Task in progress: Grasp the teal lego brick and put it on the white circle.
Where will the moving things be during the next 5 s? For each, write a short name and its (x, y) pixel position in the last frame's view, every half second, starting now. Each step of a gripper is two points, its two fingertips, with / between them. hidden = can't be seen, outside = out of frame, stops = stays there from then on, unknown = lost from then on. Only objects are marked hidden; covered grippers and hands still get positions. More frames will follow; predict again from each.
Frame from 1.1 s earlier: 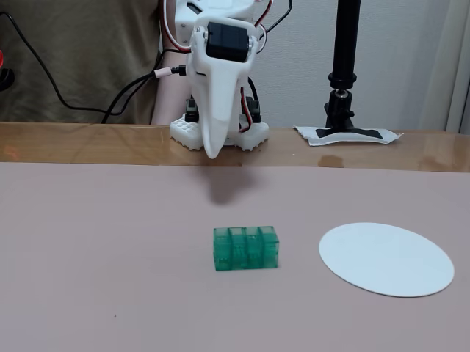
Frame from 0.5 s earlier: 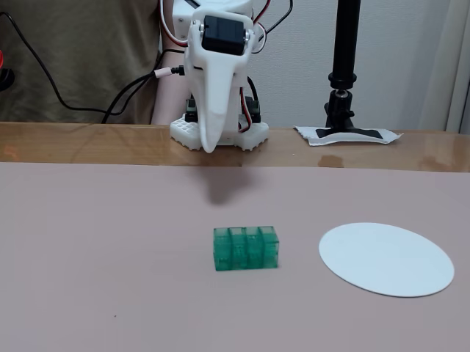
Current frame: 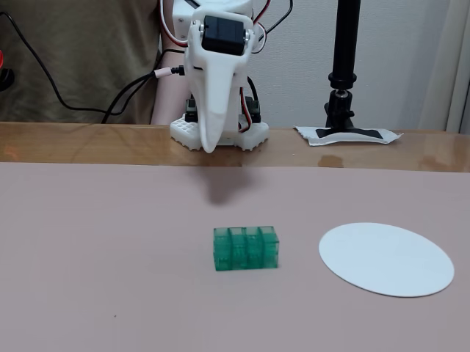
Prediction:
teal lego brick: (246, 249) (246, 249) (246, 249) (246, 249) (246, 249) (245, 246) (269, 196) (311, 114) (389, 200) (391, 236) (391, 236)
white robot gripper: (209, 152)/(209, 146) (209, 152)/(209, 146) (224, 181)/(215, 166) (239, 210)/(221, 187) (254, 239)/(226, 207) (254, 267)/(233, 237) (276, 215)/(257, 195) (322, 130)/(297, 117) (410, 220)/(375, 195) (469, 228)/(373, 197) outside

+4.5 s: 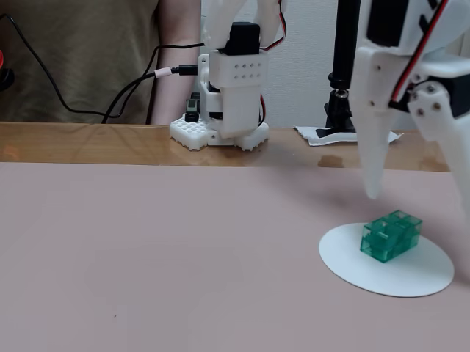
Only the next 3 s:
white robot gripper: (469, 228)/(373, 197) outside outside outside (215, 106)/(211, 111) (213, 149)/(213, 144) (214, 156)/(213, 150)

